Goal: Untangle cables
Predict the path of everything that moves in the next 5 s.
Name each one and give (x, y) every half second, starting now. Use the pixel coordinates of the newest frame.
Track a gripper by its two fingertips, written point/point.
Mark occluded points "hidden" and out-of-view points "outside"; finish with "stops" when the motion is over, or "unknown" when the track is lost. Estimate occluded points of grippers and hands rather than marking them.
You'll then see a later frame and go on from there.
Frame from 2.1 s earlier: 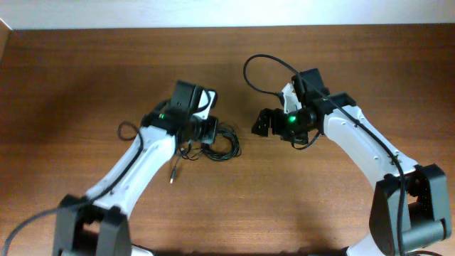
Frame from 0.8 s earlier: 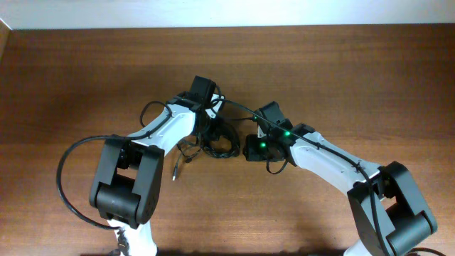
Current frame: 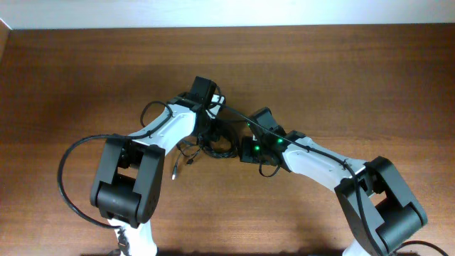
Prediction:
thick black cable: (213, 144) (213, 144) (213, 144) (216, 142) (219, 141) (220, 141) (220, 141) (220, 141) (221, 140) stops
thin black cable: (215, 143) (215, 143) (215, 142) (218, 141) (221, 139) (222, 139) (222, 138) (222, 138) (224, 137) stops
robot's right gripper: (239, 153)/(251, 154) (238, 161)/(249, 163) (236, 159)/(246, 161) (243, 150)/(252, 153) (257, 144)/(262, 146) (251, 143)/(260, 143) (251, 140)/(262, 138) (247, 136)/(258, 134) (245, 132)/(257, 130) (248, 127)/(260, 126) (247, 125)/(259, 121)

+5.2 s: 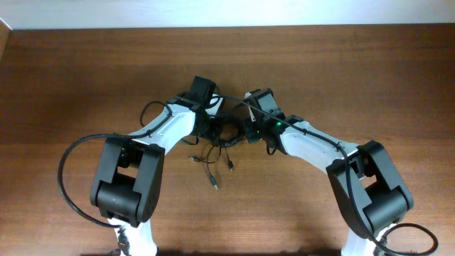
thick black cable: (223, 137) (225, 134) (227, 132) (215, 131) (213, 131) (213, 131) (213, 130) (215, 128) stops
thin black cable: (226, 134) (228, 132) (230, 129) (220, 129) (218, 129) (218, 129) (218, 128) (219, 127) (223, 128) (228, 132) (235, 136)
robot's left gripper: (211, 131)/(216, 132) (211, 131)/(216, 132) (213, 130)/(217, 131) (196, 126)/(202, 127) (195, 126)/(199, 126) (195, 126)/(199, 126) (195, 126)/(199, 127) (200, 127)/(203, 127) (196, 126)/(205, 127) (190, 125)/(206, 127) (203, 131)/(216, 135)
robot's right gripper: (247, 125)/(259, 121) (245, 121)/(256, 117) (254, 113)/(257, 112) (294, 133)/(297, 133) (262, 133)/(277, 131) (245, 126)/(257, 125) (239, 119)/(252, 117) (255, 123)/(255, 123) (281, 141)/(281, 141) (279, 136)/(280, 135) (262, 142)/(272, 140)

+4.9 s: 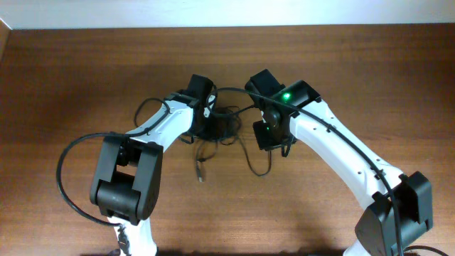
thick black cable: (215, 129) (223, 132) (226, 134) (226, 133) (225, 133) (224, 133) (221, 133) (218, 133) (215, 133) (218, 134) (224, 138)
thin black cable: (233, 136) (240, 137) (242, 138) (242, 138) (242, 138) (240, 138) (237, 137) (231, 132) (226, 129) (228, 129) (236, 133)
robot's left gripper: (194, 130)/(208, 133) (211, 134)/(222, 138) (203, 129)/(223, 135) (217, 142)/(232, 145) (207, 129)/(216, 132) (209, 132)/(217, 134) (209, 132)/(214, 133) (215, 134)/(220, 135) (216, 135)/(222, 136) (211, 135)/(219, 135) (210, 132)/(219, 133)
robot's right gripper: (270, 143)/(279, 141) (242, 148)/(251, 146) (254, 132)/(263, 133) (259, 133)/(269, 135) (246, 141)/(257, 142) (234, 145)/(244, 145) (228, 149)/(232, 148) (218, 145)/(218, 145) (212, 125)/(212, 125) (218, 111)/(218, 111) (258, 118)/(258, 118)

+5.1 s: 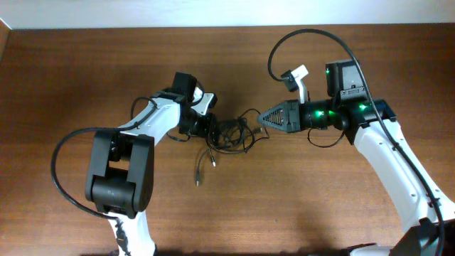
thick black cable: (225, 139) (220, 132) (219, 131) (225, 135) stops
thin black cable: (237, 133) (237, 119) (237, 117) (236, 130) (238, 138) (241, 145) (244, 151) stops
robot's right gripper: (259, 119)/(259, 119) (257, 94)/(257, 94) (269, 85)/(269, 85) (265, 118)/(265, 118) (264, 144)/(264, 144) (274, 167)/(275, 167) (289, 163)/(298, 168) (248, 160)/(260, 155) (229, 173)/(241, 168) (222, 166)/(236, 160) (221, 164)/(234, 159)

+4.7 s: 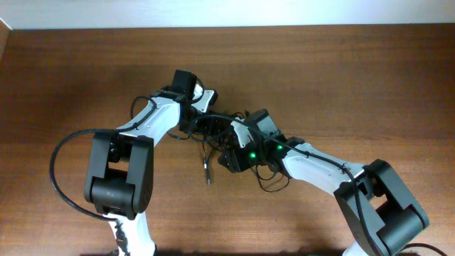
thin black cable: (245, 151) (245, 151) (245, 158) (245, 158) (245, 158) (246, 156) (251, 154) (263, 158) (269, 160) stops
robot's left gripper: (205, 129)/(223, 130) (205, 129)/(223, 130) (205, 129)/(223, 130) (205, 129)/(222, 130) (205, 129)/(223, 130) (205, 129)/(222, 130) (204, 129)/(224, 130) (203, 127)/(228, 129) (201, 129)/(220, 130) (227, 131)/(243, 135) (237, 138)/(237, 138)
robot's right gripper: (219, 161)/(233, 155) (224, 172)/(231, 171) (222, 155)/(225, 152) (223, 158)/(232, 154) (215, 154)/(228, 151) (219, 149)/(223, 148) (245, 133)/(245, 133) (326, 147)/(334, 149) (314, 118)/(346, 129) stops

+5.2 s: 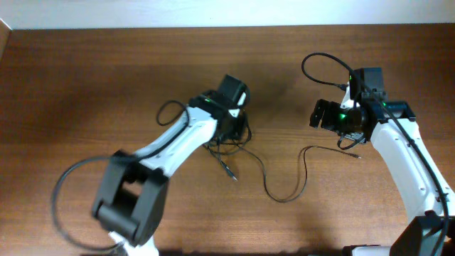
thick black cable: (230, 138) (236, 137) (232, 134) (228, 132) (228, 132) (228, 131) (233, 135) (242, 142) (241, 144) (233, 144) (225, 144)
thin black cable: (269, 159) (272, 161) (268, 159) (263, 157) (262, 156) (262, 156) (263, 154) (264, 152) (260, 149) (253, 146) (247, 143)
robot's left gripper: (232, 129)/(232, 129) (233, 131)/(233, 131) (218, 122)/(218, 122) (219, 122)/(219, 122) (219, 122)/(219, 122) (219, 122)/(219, 122) (217, 120)/(217, 120) (172, 120)/(182, 118) (206, 118)/(226, 119) (197, 123)/(197, 123) (166, 130)/(173, 123)
robot's right gripper: (312, 118)/(344, 129) (309, 122)/(339, 133) (275, 133)/(282, 136) (231, 119)/(236, 131) (233, 131)/(244, 134) (224, 129)/(233, 126) (248, 123)/(249, 123) (268, 127)/(268, 127) (273, 131)/(274, 131) (281, 128)/(282, 128) (341, 120)/(344, 120)

